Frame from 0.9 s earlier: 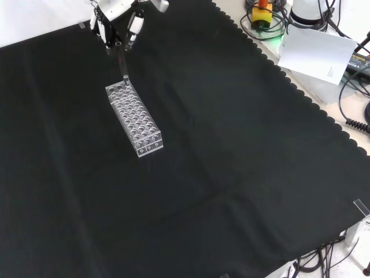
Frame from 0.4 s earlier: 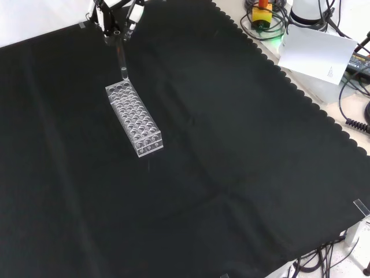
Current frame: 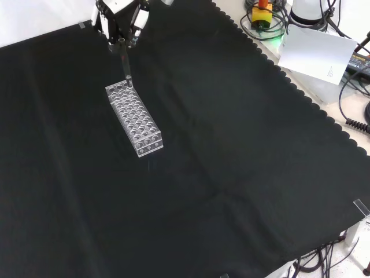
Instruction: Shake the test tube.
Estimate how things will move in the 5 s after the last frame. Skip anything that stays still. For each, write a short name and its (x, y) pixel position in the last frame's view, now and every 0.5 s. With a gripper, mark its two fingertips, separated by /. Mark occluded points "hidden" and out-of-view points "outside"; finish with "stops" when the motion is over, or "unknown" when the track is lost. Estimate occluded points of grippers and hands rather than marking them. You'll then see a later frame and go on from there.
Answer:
clear glass test tube: (126, 64) (132, 76) (129, 72) (125, 64) (121, 56) (117, 48) (128, 70) (129, 76) (122, 60) (113, 36) (111, 32)
robot gripper: (117, 50)/(127, 47) (123, 61)/(134, 57) (120, 58)/(131, 55) (116, 51)/(127, 47) (112, 43)/(122, 40) (108, 35)/(118, 32) (118, 55)/(128, 52) (120, 61)/(130, 58) (112, 46)/(123, 43) (104, 23)/(114, 20) (102, 19)/(112, 17)

